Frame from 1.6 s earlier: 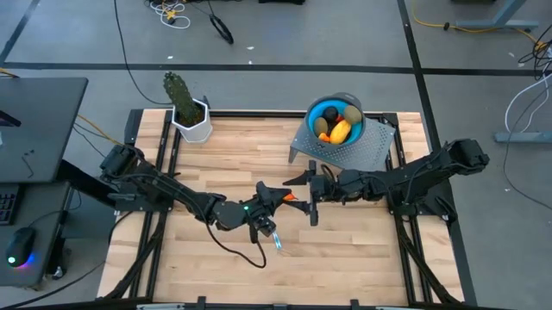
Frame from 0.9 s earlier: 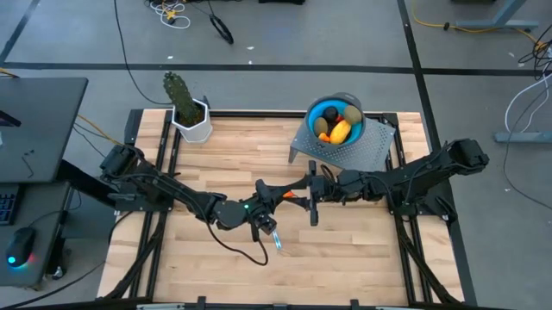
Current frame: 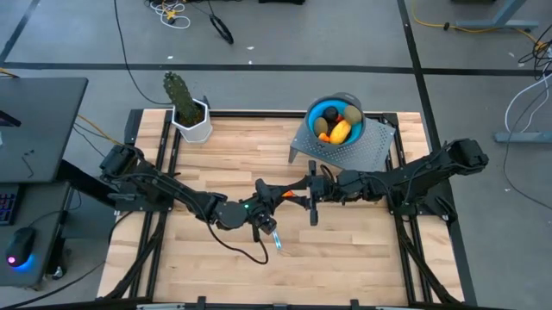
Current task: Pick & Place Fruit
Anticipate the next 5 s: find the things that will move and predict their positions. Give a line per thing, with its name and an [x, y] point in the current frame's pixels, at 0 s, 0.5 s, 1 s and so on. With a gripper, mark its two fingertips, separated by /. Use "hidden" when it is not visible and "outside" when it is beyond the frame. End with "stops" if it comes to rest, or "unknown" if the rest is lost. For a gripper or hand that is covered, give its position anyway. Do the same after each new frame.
small orange fruit: [288, 195] [306, 167] [323, 140] [335, 125] stops
robot's left gripper: [290, 189]/[289, 195] [283, 179]/[284, 191] [281, 172]/[289, 192] [285, 173]/[291, 194] [283, 176]/[289, 197] [281, 192]/[283, 214] [270, 207]/[267, 228] [270, 209]/[264, 229] [266, 203]/[263, 218] [264, 204]/[264, 207] [266, 206]/[266, 206]
robot's right gripper: [282, 195]/[282, 188] [284, 190]/[285, 183] [311, 145]/[316, 140] [329, 129]/[334, 123] [331, 130]/[339, 121] [321, 155]/[325, 141] [312, 203]/[312, 188] [305, 216]/[305, 200] [295, 228]/[294, 213] [291, 227]/[290, 211] [284, 234]/[283, 218]

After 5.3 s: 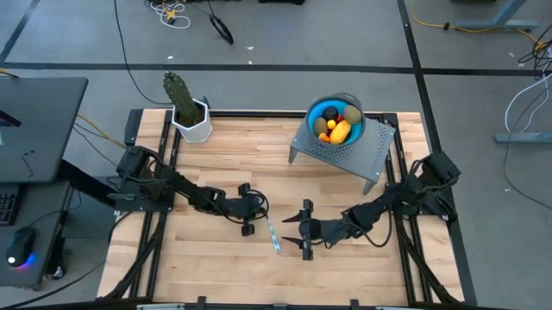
robot's left gripper: [264, 210]/[264, 211] [267, 211]/[267, 212] [272, 213]/[272, 213] [255, 217]/[255, 217] [253, 218]/[253, 219] [247, 225]/[247, 226] [237, 237]/[237, 238] [230, 247]/[230, 248] [225, 252]/[225, 252] stops
robot's right gripper: [282, 237]/[282, 222] [283, 243]/[284, 228] [284, 237]/[286, 223] [279, 245]/[281, 230] [268, 245]/[272, 232] [265, 245]/[270, 232] [264, 245]/[271, 233] [264, 253]/[270, 240] [266, 246]/[274, 235] [274, 239]/[279, 231] [277, 239]/[279, 233]

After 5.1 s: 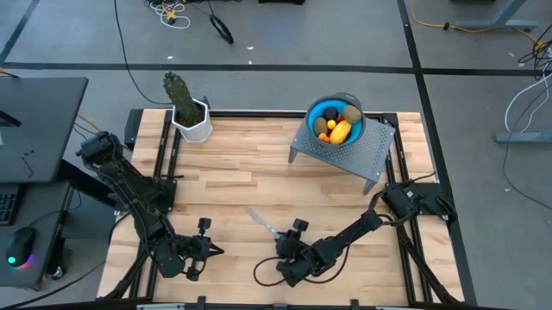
knife with blue handle: [270, 228] [270, 226] [271, 225] [272, 225] [273, 224] [273, 224] [274, 222] [276, 220] [294, 183] [313, 147] [332, 130]
robot's right gripper: [277, 239]/[279, 233] [270, 230]/[274, 224] [275, 229]/[278, 223] [279, 229]/[282, 223] [281, 232]/[283, 226] [283, 232]/[287, 226] [285, 232]/[286, 230] [284, 227]/[284, 226] [293, 205]/[294, 203] [319, 164]/[320, 163] [336, 150]/[337, 149]

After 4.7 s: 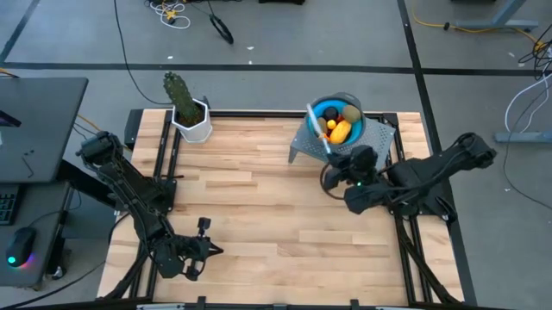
knife with blue handle: [320, 133] [339, 128] [354, 125] [362, 126] [369, 130] [374, 136] [376, 145] [371, 146] stops
robot's left gripper: [223, 251]/[223, 252] [230, 242]/[230, 243] [239, 241]/[239, 242] [250, 236]/[250, 237] [254, 230]/[253, 231] stops
robot's right gripper: [328, 155]/[329, 155] [341, 146]/[342, 146] [358, 143]/[360, 143] [363, 144]/[365, 145] [370, 134]/[372, 135] [375, 142]/[377, 142] [374, 151]/[376, 152] [367, 155]/[369, 156] [365, 156]/[367, 157] [364, 156]/[367, 158] [361, 158]/[369, 160]

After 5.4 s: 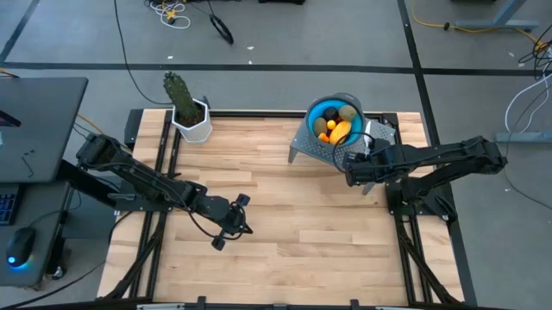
robot's left gripper: [253, 232]/[252, 233] [253, 232]/[252, 233] [252, 232]/[252, 233] [252, 233]/[251, 234] [251, 234]/[250, 235] [250, 234]/[250, 235] [250, 235]/[250, 235] [250, 235]/[250, 235] [250, 235]/[249, 236] [250, 236]/[249, 236] [261, 221]/[261, 221]
robot's right gripper: [358, 161]/[367, 163] [361, 164]/[366, 165] [362, 165]/[366, 167] [361, 165]/[365, 166] [359, 161]/[363, 163] [358, 160]/[362, 162] [359, 159]/[363, 161] [357, 158]/[364, 162] [349, 159]/[359, 162] [338, 164]/[348, 164] [311, 190]/[316, 182]

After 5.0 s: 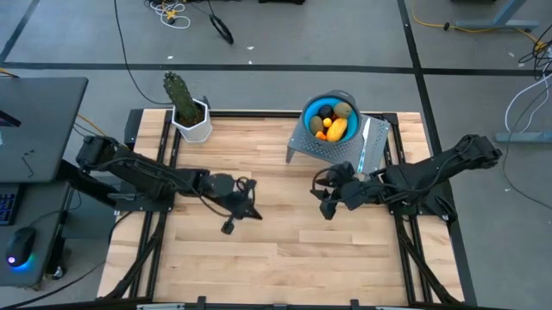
robot's left gripper: [261, 221]/[261, 221] [271, 194]/[271, 194] [259, 186]/[259, 186] [232, 178]/[232, 178] [225, 184]/[225, 185] [216, 181]/[216, 181] [211, 180]/[211, 180] [210, 175]/[210, 175] [212, 176]/[212, 176] [212, 169]/[212, 170] [212, 169]/[212, 170]
robot's right gripper: [311, 190]/[316, 182] [300, 192]/[302, 184] [309, 185]/[310, 178] [342, 181]/[342, 175] [359, 165]/[361, 159] [370, 157]/[371, 151] [365, 170]/[365, 164] [357, 180]/[357, 174] [350, 186]/[350, 180] [347, 187]/[347, 181] [347, 180]/[347, 174]

